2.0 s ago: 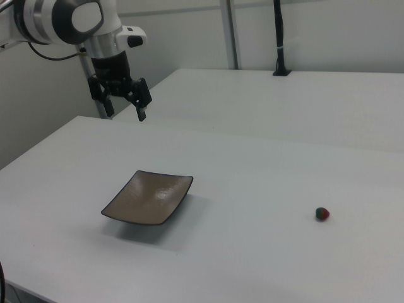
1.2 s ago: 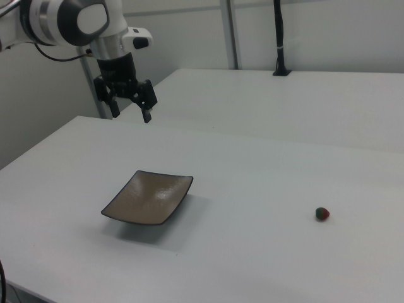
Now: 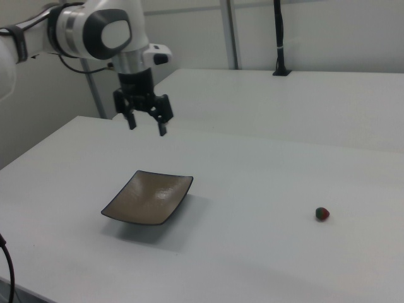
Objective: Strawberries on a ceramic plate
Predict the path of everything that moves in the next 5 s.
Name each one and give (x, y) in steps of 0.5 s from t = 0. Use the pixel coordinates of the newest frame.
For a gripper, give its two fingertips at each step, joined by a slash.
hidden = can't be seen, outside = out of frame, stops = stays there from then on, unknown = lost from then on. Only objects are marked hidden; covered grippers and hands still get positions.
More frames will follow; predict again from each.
small red and green strawberry: (323, 214) (323, 214) (323, 214) (323, 214) (323, 214) (323, 214) (323, 214) (323, 214) (317, 210) (278, 184) (238, 158)
gripper: (162, 135)/(134, 129) (199, 137)/(171, 128) (246, 145)/(219, 134) (283, 173)/(257, 159) (310, 190)/(284, 175) (328, 200)/(302, 185) (333, 213)/(307, 198) (332, 220)/(311, 209) (328, 215)/(319, 210) (318, 193)/(308, 189) (270, 166)/(261, 162)

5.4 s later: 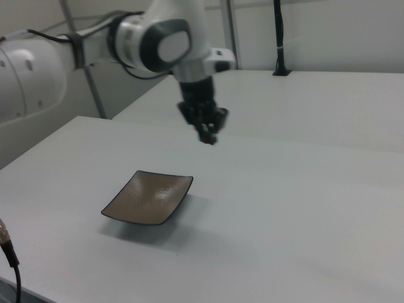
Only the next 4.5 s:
small red and green strawberry: (208, 138) (165, 144) (139, 154) (146, 171) (153, 188) (155, 195) (155, 199) stops
gripper: (219, 144)/(210, 141) (169, 140)/(159, 139) (141, 160)/(131, 159) (148, 175)/(138, 175) (159, 192)/(149, 191) (164, 200)/(149, 198) (163, 187)/(136, 185) (144, 137)/(117, 132) (141, 129)/(115, 122) (142, 129)/(116, 122)

